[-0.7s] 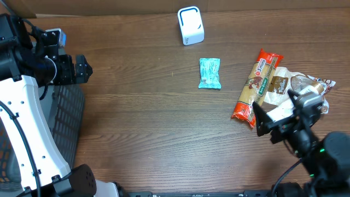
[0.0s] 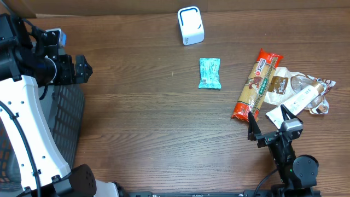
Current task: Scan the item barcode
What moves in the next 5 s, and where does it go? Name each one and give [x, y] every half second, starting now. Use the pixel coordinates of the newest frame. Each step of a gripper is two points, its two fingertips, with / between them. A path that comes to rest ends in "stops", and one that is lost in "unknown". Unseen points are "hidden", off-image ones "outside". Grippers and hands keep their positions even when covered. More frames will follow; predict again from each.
left gripper: [92, 72]/[90, 68] [92, 72]/[90, 68] [92, 72]/[90, 68] [92, 73]/[91, 70] [108, 107]/[113, 105] [97, 106]/[129, 110] [100, 109]/[135, 116] stops

